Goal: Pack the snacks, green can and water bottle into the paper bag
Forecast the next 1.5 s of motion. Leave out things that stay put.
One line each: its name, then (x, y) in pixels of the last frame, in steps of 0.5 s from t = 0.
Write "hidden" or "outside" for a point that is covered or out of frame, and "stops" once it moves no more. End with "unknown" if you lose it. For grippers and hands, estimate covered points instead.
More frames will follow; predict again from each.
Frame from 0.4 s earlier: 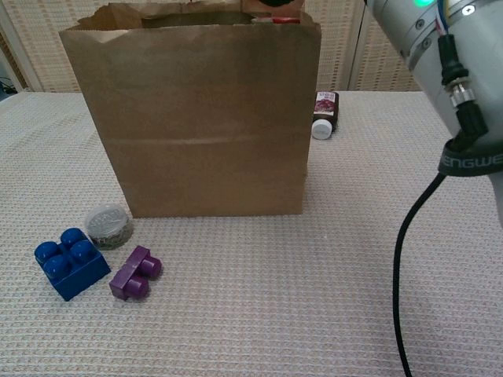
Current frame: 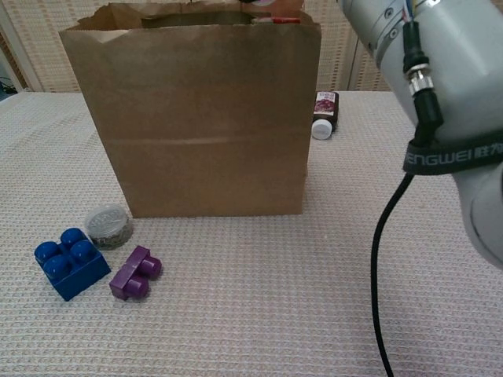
clear water bottle: hidden (211, 5) (208, 8) (161, 17)

